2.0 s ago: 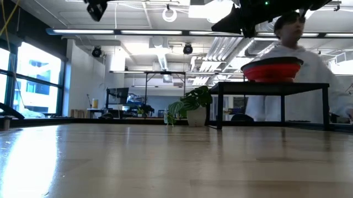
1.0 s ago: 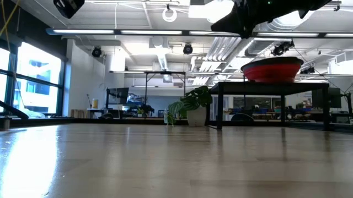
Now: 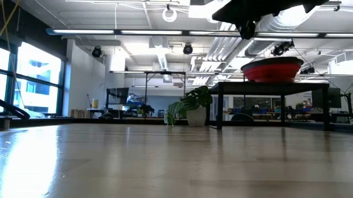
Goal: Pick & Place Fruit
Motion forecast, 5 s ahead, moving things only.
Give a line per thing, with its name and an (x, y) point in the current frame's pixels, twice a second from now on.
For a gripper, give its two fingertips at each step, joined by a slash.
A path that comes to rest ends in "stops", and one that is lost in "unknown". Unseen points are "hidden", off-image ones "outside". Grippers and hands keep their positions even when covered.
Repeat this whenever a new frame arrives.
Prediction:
robot's right gripper: (212, 17)/(212, 17) (214, 13)/(214, 13) (214, 13)/(214, 13) (214, 14)/(214, 14) (215, 18)/(215, 18) (216, 19)/(216, 19) (216, 19)/(216, 19) (216, 20)/(216, 20) (214, 31)/(214, 31) (203, 58)/(203, 58) (201, 56)/(201, 56)

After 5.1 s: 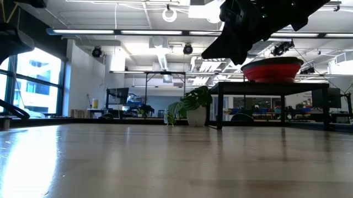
yellow fruit: hidden hidden hidden hidden (21, 100) (135, 42) (185, 12) hidden hidden hidden hidden
robot's left gripper: outside outside outside outside (19, 110)/outside (149, 55)/(149, 41) (198, 6)/outside outside outside stops
robot's right gripper: (201, 56)/(201, 56) (201, 56)/(201, 56) (201, 56)/(201, 56) (201, 56)/(201, 56) (205, 42)/(205, 42) outside outside outside outside outside outside

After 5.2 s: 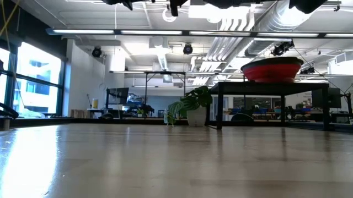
robot's left gripper: outside outside outside outside outside (218, 2)/outside outside outside outside outside outside
robot's right gripper: outside outside outside outside outside outside outside outside outside outside (217, 10)/(227, 4)

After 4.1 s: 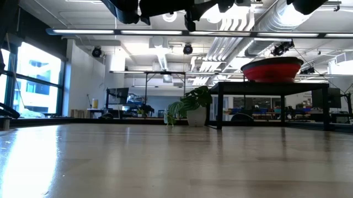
robot's left gripper: (219, 0)/outside outside outside outside outside outside outside outside outside outside (193, 13)/(193, 13)
robot's right gripper: outside outside (219, 18)/(228, 12) (238, 46)/(247, 40) (245, 62)/(255, 56) (250, 58)/(262, 51) (249, 42)/(263, 36) (227, 28)/(235, 27) (217, 17)/(219, 18) (227, 5)/(227, 5) (239, 6)/(239, 6)

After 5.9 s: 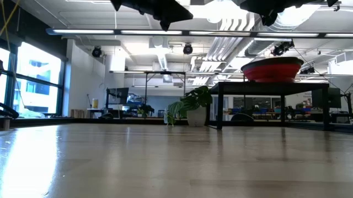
robot's left gripper: (192, 17)/(192, 17) (171, 12)/(171, 12) (125, 13)/(125, 13) (98, 17)/(98, 17) (92, 24)/(92, 24) (90, 29)/(90, 29) (89, 35)/(89, 35) (89, 35)/(89, 35) (89, 35)/(89, 35) (88, 40)/(88, 40) (90, 50)/(90, 50)
robot's right gripper: (240, 6)/(240, 6) (240, 8)/(240, 8) (240, 10)/(240, 10) (241, 21)/(241, 21) (248, 27)/(248, 27) outside outside (294, 4)/(294, 4) (290, 11)/(290, 11) (277, 27)/(277, 27) (273, 48)/(273, 48)

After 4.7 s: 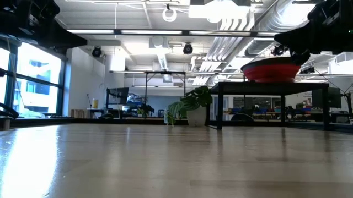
robot's left gripper: (87, 43)/(87, 43) (93, 49)/(93, 49) (97, 56)/(97, 56) (96, 62)/(96, 62) stops
robot's right gripper: (275, 37)/(275, 37) (273, 42)/(273, 42) (273, 45)/(273, 45) (270, 58)/(270, 58) (269, 61)/(269, 61) stops

